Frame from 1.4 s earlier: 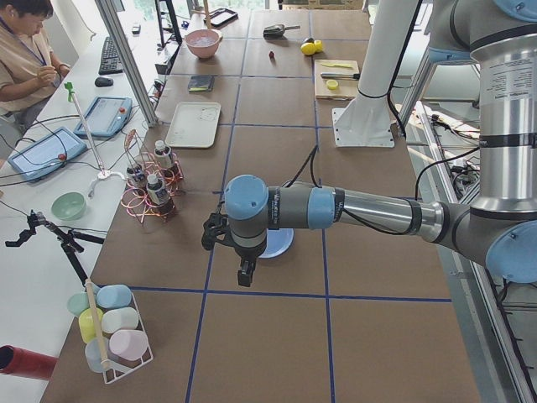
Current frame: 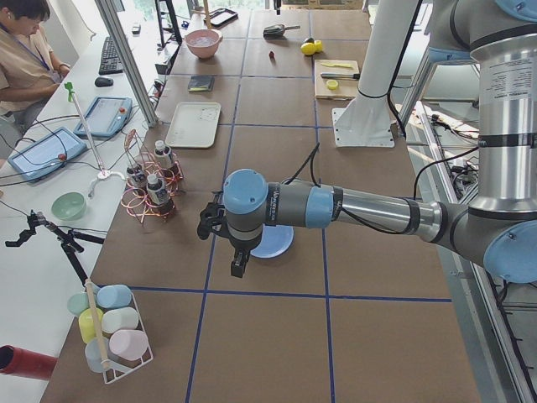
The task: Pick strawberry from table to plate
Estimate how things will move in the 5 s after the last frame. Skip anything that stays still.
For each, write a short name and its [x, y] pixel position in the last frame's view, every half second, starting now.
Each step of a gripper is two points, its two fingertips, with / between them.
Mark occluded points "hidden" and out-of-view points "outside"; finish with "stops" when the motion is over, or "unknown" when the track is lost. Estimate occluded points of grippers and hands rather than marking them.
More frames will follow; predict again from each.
blue plate: [268, 238] [267, 235] [266, 232] [265, 228] [263, 219] [264, 201] [269, 168] [274, 136] [277, 120] stops
robot's left gripper: [240, 269]/[250, 239] [242, 265]/[253, 240] [254, 270]/[261, 247] [260, 267]/[266, 248] [261, 259]/[264, 250] [253, 212]/[254, 210] [266, 150]/[266, 149] [278, 135]/[278, 134] [279, 136]/[279, 134] [278, 138]/[277, 129] [276, 135]/[275, 124]
robot's right gripper: [278, 18]/[276, 14] [277, 22]/[273, 17] [277, 23]/[274, 18] [277, 23]/[273, 18] [275, 24]/[272, 19] [275, 24]/[271, 19] [276, 24]/[272, 20] [276, 25]/[272, 20] [276, 25]/[272, 20] [276, 30]/[273, 25] [271, 48]/[270, 40]

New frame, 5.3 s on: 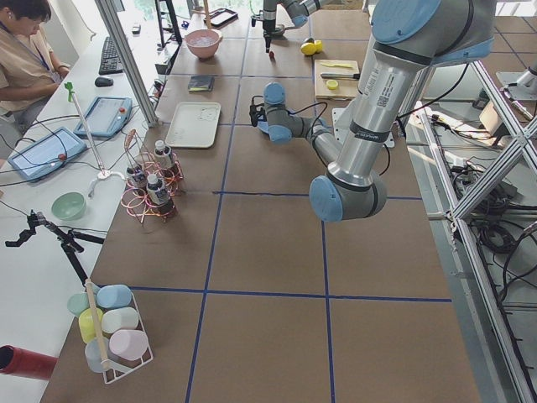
robot's left gripper: [276, 135]/[275, 124] [276, 135]/[275, 124] [276, 135]/[275, 124] [276, 135]/[275, 124] [269, 130]/[268, 118] [251, 143]/[252, 129] [247, 158]/[249, 143] [247, 160]/[249, 145] [247, 161]/[249, 145] [247, 162]/[249, 146] [249, 182]/[253, 167]
robot's right gripper: [267, 55]/[267, 47] [269, 59]/[269, 51] [270, 60]/[270, 54] [272, 61]/[272, 58] [264, 68]/[265, 67] [269, 97]/[271, 95] [274, 116]/[276, 114] [275, 122]/[278, 120] [276, 125]/[279, 122] [274, 125]/[280, 118] [269, 94]/[276, 89]

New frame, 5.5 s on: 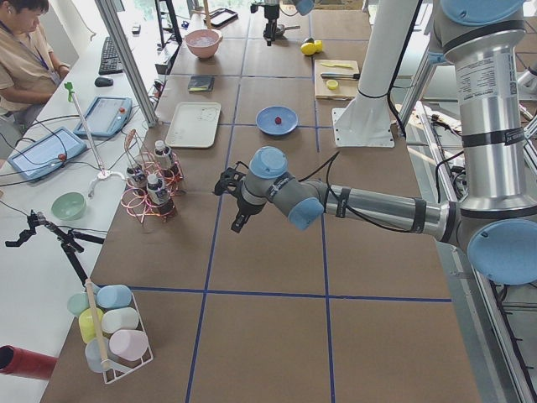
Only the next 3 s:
robot's left gripper: [237, 227]/[246, 213] [225, 259]/[235, 241] [235, 267]/[247, 240] stops
robot's right gripper: [269, 51]/[272, 46] [272, 22]/[272, 17] [279, 14]/[277, 9] stops

